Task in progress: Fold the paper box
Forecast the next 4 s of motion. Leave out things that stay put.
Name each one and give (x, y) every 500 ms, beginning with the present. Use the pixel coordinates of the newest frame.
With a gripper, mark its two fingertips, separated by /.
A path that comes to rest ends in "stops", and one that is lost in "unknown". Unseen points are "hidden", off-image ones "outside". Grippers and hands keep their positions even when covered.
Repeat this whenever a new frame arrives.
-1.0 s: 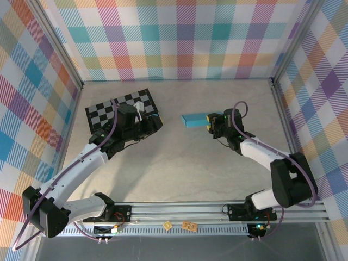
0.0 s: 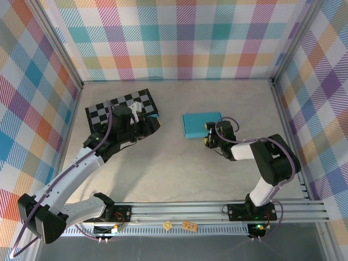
robot's left gripper: (154, 125)/(159, 123) (151, 126)/(156, 123) (125, 124)/(141, 114) (114, 133)/(133, 125) (103, 136)/(123, 126) (95, 140)/(115, 131) (106, 137)/(124, 133) (111, 127)/(129, 125) (112, 137)/(129, 136)
robot's right gripper: (206, 126)/(206, 136) (217, 114)/(221, 133) (250, 87)/(271, 100) (243, 137)/(264, 142) (228, 128)/(246, 127) (232, 126)/(250, 127) stops

